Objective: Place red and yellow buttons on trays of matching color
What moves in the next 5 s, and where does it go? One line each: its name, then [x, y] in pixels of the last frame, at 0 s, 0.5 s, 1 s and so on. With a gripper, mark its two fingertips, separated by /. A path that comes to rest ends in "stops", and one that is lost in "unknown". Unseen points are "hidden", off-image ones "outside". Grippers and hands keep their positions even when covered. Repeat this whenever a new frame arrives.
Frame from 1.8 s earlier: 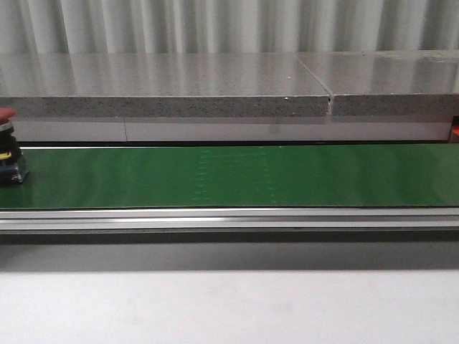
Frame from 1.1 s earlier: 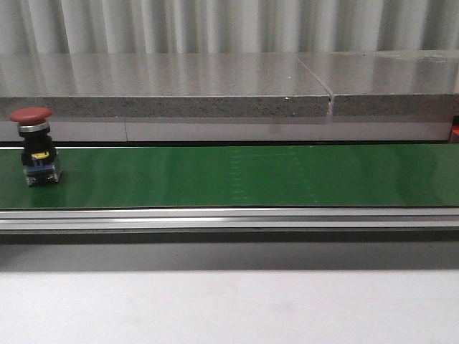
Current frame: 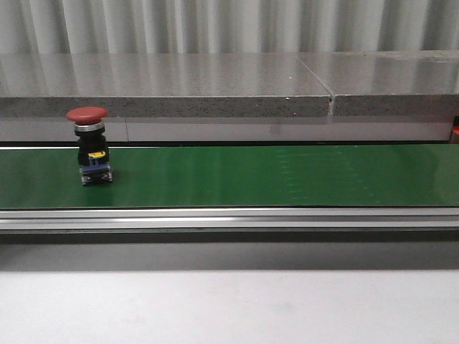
red push button: [91, 146] [115, 145] [143, 145] [169, 145] [194, 145] [219, 145] [244, 144] [271, 144] [298, 144] [325, 143] [351, 143]
yellow push button: hidden hidden hidden hidden hidden [2, 146] [25, 146] [50, 145] [76, 145] [101, 144] [126, 144]
black robot gripper: outside outside outside outside outside outside outside outside outside [448, 32]/[458, 25] [397, 76]/[435, 71]

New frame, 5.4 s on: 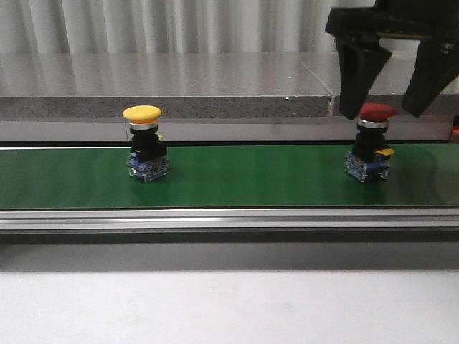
red push button: [372, 143] [398, 121] [415, 107] hidden hidden hidden hidden hidden hidden hidden hidden
yellow push button: [146, 144] [170, 144] [195, 143] [223, 143] [249, 143] [275, 142] [301, 142] [327, 142] [353, 142] [380, 141] [406, 141]
black robot gripper: [349, 117]/[413, 114] [379, 106]/[427, 105] [397, 99]/[435, 99] outside outside outside outside outside outside outside [398, 107]/[452, 111]

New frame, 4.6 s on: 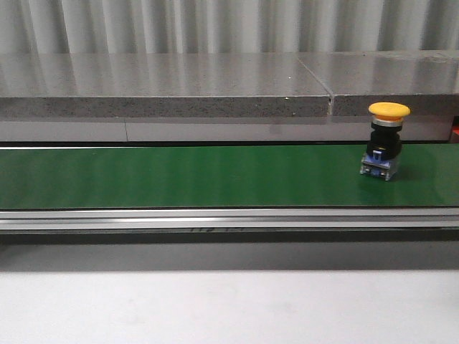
yellow push button: [385, 141] [412, 140] [426, 131] [435, 125] hidden hidden hidden hidden hidden hidden hidden
black robot gripper: outside [398, 107]/[452, 111] [404, 117]/[449, 121] [407, 123]/[447, 127] outside outside outside outside outside outside outside

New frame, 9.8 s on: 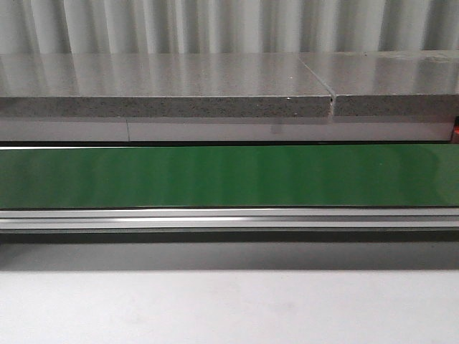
yellow push button: hidden hidden hidden hidden hidden [0, 153] [4, 150] [21, 149] [47, 148] [73, 148] [100, 148]

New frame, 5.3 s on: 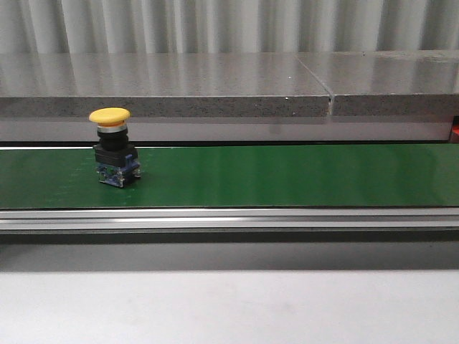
yellow push button: [115, 148] [139, 148] [166, 147] [191, 147] [217, 147] [243, 147] [270, 146] [296, 146] [322, 146] [348, 145] [375, 144]
red push button: hidden hidden hidden hidden hidden hidden [3, 153] [21, 153] [47, 153] [72, 153] [99, 152]
black robot gripper: outside outside outside outside outside outside outside outside [422, 67]/[458, 72] [386, 93]/[444, 96] [371, 124]/[410, 126]

